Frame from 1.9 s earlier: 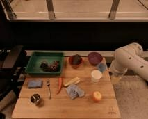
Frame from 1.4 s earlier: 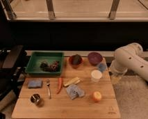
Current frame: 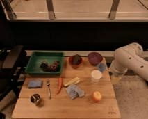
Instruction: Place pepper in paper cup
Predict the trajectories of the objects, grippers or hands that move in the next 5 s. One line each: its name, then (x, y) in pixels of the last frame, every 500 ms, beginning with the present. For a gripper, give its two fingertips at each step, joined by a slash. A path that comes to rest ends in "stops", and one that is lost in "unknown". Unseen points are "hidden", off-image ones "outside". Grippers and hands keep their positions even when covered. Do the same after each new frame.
robot's right gripper: (114, 84)/(110, 70) (117, 88)/(113, 74) (120, 93)/(116, 79) (113, 96)/(109, 82) (103, 98)/(99, 83) (101, 99)/(96, 83) (97, 100)/(92, 84) (93, 105)/(89, 89) (86, 108)/(81, 92) (77, 108)/(72, 92) (71, 104)/(70, 88)

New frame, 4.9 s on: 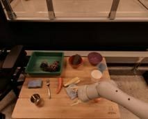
robot's right gripper: (72, 105)/(70, 88) (70, 104)/(72, 88) (69, 104)/(73, 88) (68, 106)/(72, 91) (63, 104)/(67, 88) (61, 102)/(64, 87) (60, 98)/(64, 84) (58, 96)/(61, 83) (58, 95)/(61, 82) (57, 93)/(60, 80) (56, 91)/(60, 78)

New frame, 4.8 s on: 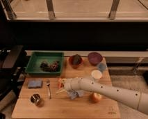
robot's right gripper: (57, 92)/(60, 79) (56, 90)/(60, 77) (55, 87)/(59, 75) (55, 86)/(59, 75) (55, 86)/(59, 75) (55, 86)/(60, 74) (56, 86)/(61, 75) (57, 86)/(61, 75) (56, 86)/(61, 74) (57, 85)/(61, 74) (58, 86)/(63, 75)

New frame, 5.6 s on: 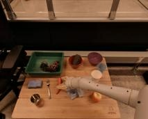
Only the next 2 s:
robot's right gripper: (58, 87)/(63, 77) (60, 83)/(61, 81) (60, 83)/(61, 81) (58, 87)/(62, 78) (57, 89)/(63, 77)

